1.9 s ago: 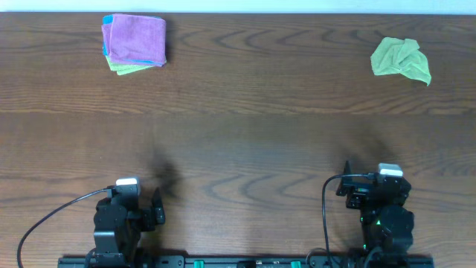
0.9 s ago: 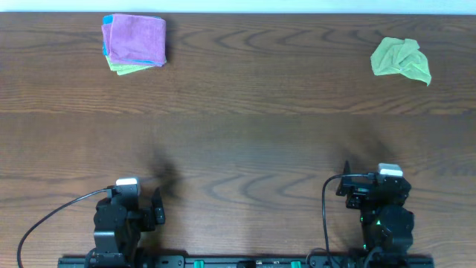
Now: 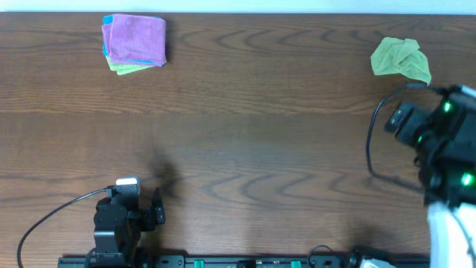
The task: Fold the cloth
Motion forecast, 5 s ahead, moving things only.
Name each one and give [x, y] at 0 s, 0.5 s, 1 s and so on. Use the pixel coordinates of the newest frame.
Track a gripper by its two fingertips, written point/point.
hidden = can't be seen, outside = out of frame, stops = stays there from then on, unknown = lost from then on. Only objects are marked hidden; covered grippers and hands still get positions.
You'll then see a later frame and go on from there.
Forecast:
light green cloth: [401, 60] [401, 60] [401, 60] [401, 60] [401, 60] [400, 60] [395, 64] [354, 84] [283, 114] [213, 137] [209, 135]
robot's right gripper: [400, 105]/[443, 125] [418, 61]/[457, 81] [405, 55]/[438, 73] [402, 42]/[433, 59] [388, 55]/[409, 67] [396, 58]/[401, 61] [389, 68]/[389, 68] [368, 51]/[368, 51] [297, 90]/[297, 90] [220, 115]/[220, 115] [221, 104]/[221, 104]

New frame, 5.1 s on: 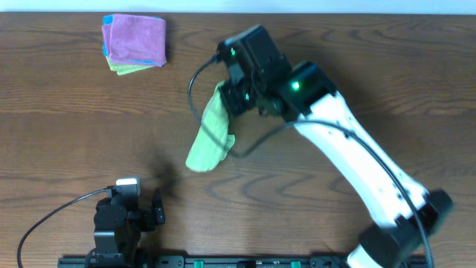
light green cloth: [211, 133] [243, 98] stops
robot's left gripper: [121, 192]/[158, 191] [121, 192]/[158, 191] [120, 191]/[157, 190] [143, 181]/[172, 174] [158, 157]/[183, 143] [178, 140]/[193, 114] [196, 137]/[210, 113] [201, 139]/[216, 114] [220, 138]/[234, 114] [221, 131]/[235, 108] [230, 131]/[241, 116]
robot's right gripper: [231, 85]/[231, 85] [287, 61]/[323, 60] [278, 59]/[303, 62] [280, 63]/[299, 69] [279, 62]/[295, 69] [279, 56]/[293, 63] [277, 61]/[288, 68] [280, 66]/[281, 67] stops

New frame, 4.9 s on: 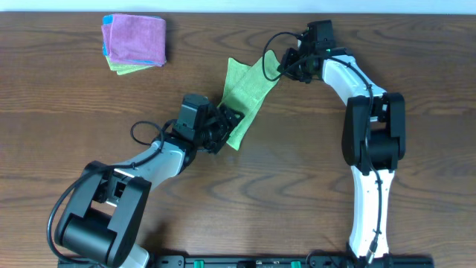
light green cloth: [243, 98] [244, 98] [244, 96] [241, 68] [237, 42] [250, 42] [264, 69] [265, 84] [266, 101] [267, 117] [271, 125]
robot's left gripper: [230, 132]/[242, 116] [232, 124]/[232, 123] [216, 92]/[217, 91] [206, 44]/[206, 43] [195, 15]/[195, 15] [197, 18]/[197, 17] [213, 52]/[213, 52] [215, 94]/[215, 94] [222, 120]/[222, 119] [219, 154]/[220, 153] [221, 155]/[222, 155]
robot's right gripper: [279, 69]/[279, 69] [279, 70]/[279, 70] [287, 71]/[287, 71] [300, 28]/[300, 28] [302, 15]/[302, 15] [317, 14]/[317, 14] [321, 42]/[321, 42] [323, 74]/[323, 74] [316, 112]/[316, 112] [315, 159]/[315, 159] [314, 159]/[314, 159]

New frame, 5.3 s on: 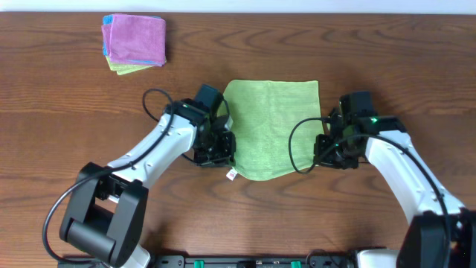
light green cloth: [273, 128] [272, 124] [271, 120] [273, 112] [275, 107] [274, 104] [273, 103] [271, 102] stops
robot's left gripper: [234, 165]/[235, 165] [230, 166]/[231, 166] [232, 133]/[232, 133] [230, 103]/[230, 103] [230, 93]/[231, 93] [225, 85]/[226, 85] [225, 86]/[225, 86] [217, 87]/[228, 83] [207, 88]/[220, 82] [217, 82]/[229, 78] [231, 99]/[233, 98]
robot's right gripper: [316, 160]/[316, 160] [321, 157]/[321, 157] [322, 126]/[322, 126] [325, 102]/[325, 102] [324, 86]/[324, 86] [321, 82]/[321, 82] [317, 84]/[317, 84] [311, 89]/[321, 92] [311, 91]/[324, 95] [309, 99]/[333, 116] [317, 104]/[336, 126]

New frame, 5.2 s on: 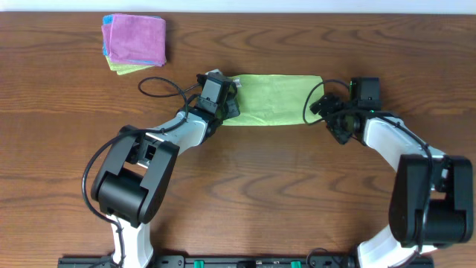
light green cloth: [273, 100] [273, 100] [272, 100] [268, 100] [259, 99] [253, 98] [248, 98] [243, 98] [240, 100] stops
robot's left gripper: [229, 103]/[230, 102] [228, 106]/[228, 106] [227, 107]/[228, 106] [227, 107]/[228, 107] [227, 107]/[228, 107] [226, 107]/[227, 107] [210, 91]/[211, 91] [197, 87]/[197, 87] [188, 86]/[189, 85] [186, 83]/[186, 83] [171, 81]/[199, 71]
robot's right gripper: [312, 106]/[330, 127] [308, 100]/[322, 119] [312, 102]/[317, 108] [302, 107]/[302, 107] [282, 96]/[282, 96] [261, 88]/[261, 88] [252, 87]/[252, 87] [238, 89]/[238, 89] [222, 100]/[223, 100] [208, 107]/[226, 108] [225, 95]/[245, 98]

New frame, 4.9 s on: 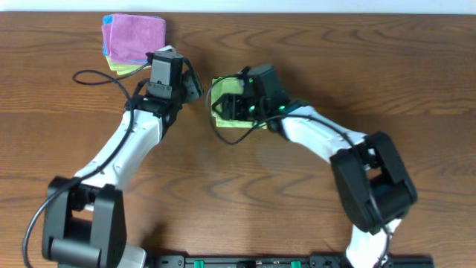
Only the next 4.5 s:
light green cloth: [240, 101] [241, 101] [241, 101] [241, 101] [241, 101] [241, 100] [237, 85] [212, 46] [177, 16] [165, 7]
robot's left gripper: [174, 84]/[197, 76] [184, 95]/[212, 81] [216, 118]/[238, 99] [214, 133]/[235, 110] [219, 133]/[236, 108] [235, 122]/[237, 118] [237, 100]/[238, 99] [210, 36]/[211, 36] [168, 7]/[169, 7] outside
robot's right gripper: [216, 105]/[235, 107] [277, 93]/[303, 95] [325, 128]/[355, 132] [336, 147]/[368, 155] stops

